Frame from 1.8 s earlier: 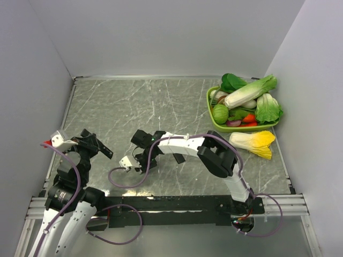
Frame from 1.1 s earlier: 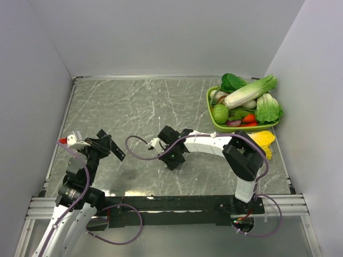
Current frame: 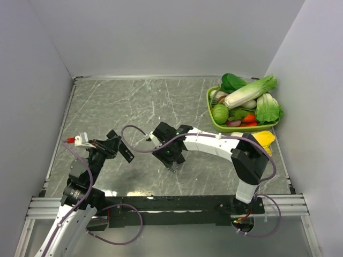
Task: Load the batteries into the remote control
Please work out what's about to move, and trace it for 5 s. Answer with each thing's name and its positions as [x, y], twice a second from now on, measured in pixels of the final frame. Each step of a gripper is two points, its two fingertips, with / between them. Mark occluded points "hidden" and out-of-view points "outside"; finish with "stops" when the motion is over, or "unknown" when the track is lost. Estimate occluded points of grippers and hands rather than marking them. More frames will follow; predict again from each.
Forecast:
black remote control: [121, 146] [121, 146] [121, 146] [121, 147] [125, 144] [131, 140] [136, 133] [135, 131] stops
robot's left gripper: [118, 136]/[119, 136] [118, 137]/[119, 136] [118, 137]/[120, 136] [118, 137]/[120, 136] [120, 135]/[121, 135] [128, 131]/[129, 130] [133, 123]/[134, 122] [133, 120]/[134, 120] stops
robot's right gripper: [167, 167]/[172, 159] [165, 169]/[170, 163] [167, 171]/[170, 166] [167, 170]/[170, 167] [168, 165]/[168, 164] [158, 132]/[159, 131] [148, 132]/[148, 131] [140, 137]/[141, 136] [138, 137]/[139, 136] [139, 137]/[140, 136] [137, 139]/[138, 136]

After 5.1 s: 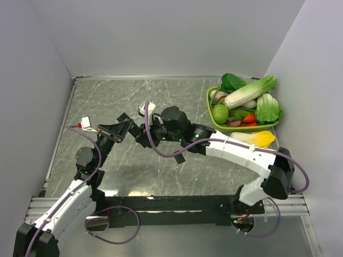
black remote control: [133, 130] [133, 131] [135, 132] [138, 133] [140, 133] [140, 133] [140, 133] [141, 135] [140, 136] [138, 134] [137, 134]
robot's left gripper: [132, 119]/[132, 119] [132, 120]/[132, 119] [132, 120]/[132, 120] [136, 123]/[137, 122] [138, 122]/[139, 122] [139, 122]/[139, 121] [139, 122]/[140, 121] [140, 122]/[140, 122] [140, 125]/[141, 125] [137, 124]/[138, 123] [135, 122]/[136, 122]
robot's right gripper: [136, 139]/[138, 136] [136, 140]/[139, 135] [137, 135]/[141, 128] [146, 139]/[145, 129] [144, 141]/[142, 134] [141, 140]/[139, 135] [142, 141]/[141, 138] [141, 141]/[141, 140] [142, 144]/[142, 144] [141, 141]/[141, 140] [141, 139]/[141, 134]

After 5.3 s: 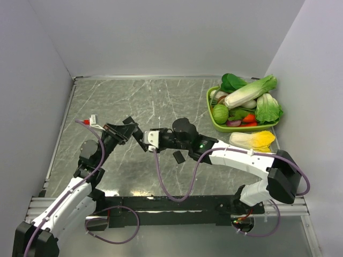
black remote control: [137, 134] [136, 137] [135, 143] [134, 149] [134, 149] [134, 149] [134, 148] [137, 143] [137, 140] stops
small dark battery: hidden [142, 146] [141, 151] [140, 157] [140, 157] [139, 157] [141, 156] [144, 151] [144, 148] hidden hidden
robot's left gripper: [136, 124]/[136, 123] [134, 126]/[135, 126] [133, 134]/[134, 133] [131, 139]/[132, 139] [131, 140]/[132, 139] [131, 140]/[132, 139] [132, 139]/[133, 138] [134, 134]/[134, 133] [134, 130]/[134, 129] stops
robot's right gripper: [144, 141]/[144, 133] [159, 139]/[169, 122] [172, 154]/[186, 147] [176, 164]/[186, 159] [178, 164]/[188, 159] [177, 163]/[184, 159] [176, 160]/[182, 156] [160, 145]/[167, 140] [152, 150]/[158, 144] [148, 153]/[154, 147] [148, 155]/[154, 148]

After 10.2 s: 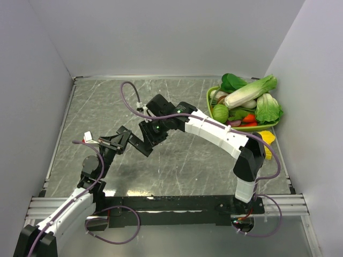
black remote control: [135, 141] [134, 140] [134, 139] [134, 142] [135, 145] [143, 143] [151, 142] [163, 139] [176, 140] [182, 142] [183, 143]
black battery cover: [144, 149] [138, 159] [126, 181] [118, 190] stops
small dark battery: hidden hidden [142, 146] [141, 149] [142, 152] [149, 152] [156, 152] hidden [184, 150] stops
robot's left gripper: [130, 131]/[130, 130] [129, 131]/[129, 130] [130, 130]/[129, 129] [129, 131]/[129, 130] [131, 137]/[132, 136] [142, 136]/[143, 135] [150, 132]/[151, 131] [148, 132]/[156, 127] [131, 142]/[146, 134] [121, 162]/[138, 153] [113, 177]/[127, 163]
robot's right gripper: [146, 148]/[150, 146] [146, 144]/[149, 143] [151, 138]/[154, 137] [158, 147]/[165, 143] [158, 153]/[169, 144] [149, 157]/[160, 146] [147, 151]/[158, 143] [157, 147]/[163, 144] [176, 147]/[184, 145] [175, 149]/[188, 145] [178, 151]/[194, 147]

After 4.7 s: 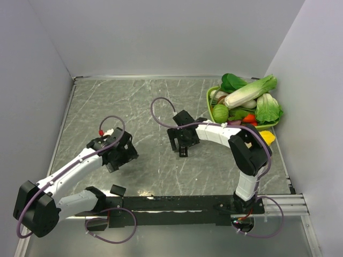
black battery cover: [118, 190] [118, 190] [118, 190] [119, 190] [130, 188] [131, 188] [131, 188] hidden hidden hidden hidden
robot's left gripper: [118, 168]/[135, 158] [111, 187]/[123, 171] [115, 191]/[122, 173] [115, 192]/[122, 176] [132, 174]/[140, 158] [131, 158]/[142, 141] [92, 130]/[104, 113] [74, 125]/[89, 111] [81, 124]/[97, 111] [84, 125]/[100, 113] [93, 126]/[109, 114]
robot's right gripper: [174, 149]/[189, 145] [178, 148]/[194, 144] [178, 150]/[193, 145] [178, 148]/[193, 143] [179, 147]/[194, 142] [174, 155]/[185, 144] [152, 178]/[149, 161] [131, 189]/[123, 176] [133, 193]/[125, 182] [134, 190]/[130, 183] [157, 178]/[157, 171]

